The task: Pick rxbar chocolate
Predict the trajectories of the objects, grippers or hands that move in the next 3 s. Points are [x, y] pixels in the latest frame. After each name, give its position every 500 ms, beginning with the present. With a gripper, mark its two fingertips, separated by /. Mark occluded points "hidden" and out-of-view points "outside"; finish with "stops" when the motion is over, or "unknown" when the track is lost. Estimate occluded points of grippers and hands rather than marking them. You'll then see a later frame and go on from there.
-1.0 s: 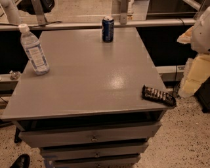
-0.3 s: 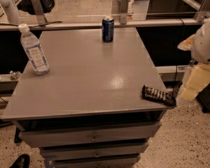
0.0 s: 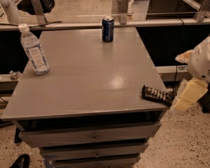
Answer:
dark chocolate RXBAR: [159, 96] [159, 96] [159, 96] [159, 95] [159, 94] [157, 92] [151, 86]
robot gripper: [174, 111]/[176, 59] [166, 114]/[173, 68] [161, 113]/[169, 75] [157, 108]/[164, 81] [156, 98]/[160, 87] [154, 96]/[158, 85] [149, 89]/[153, 79]

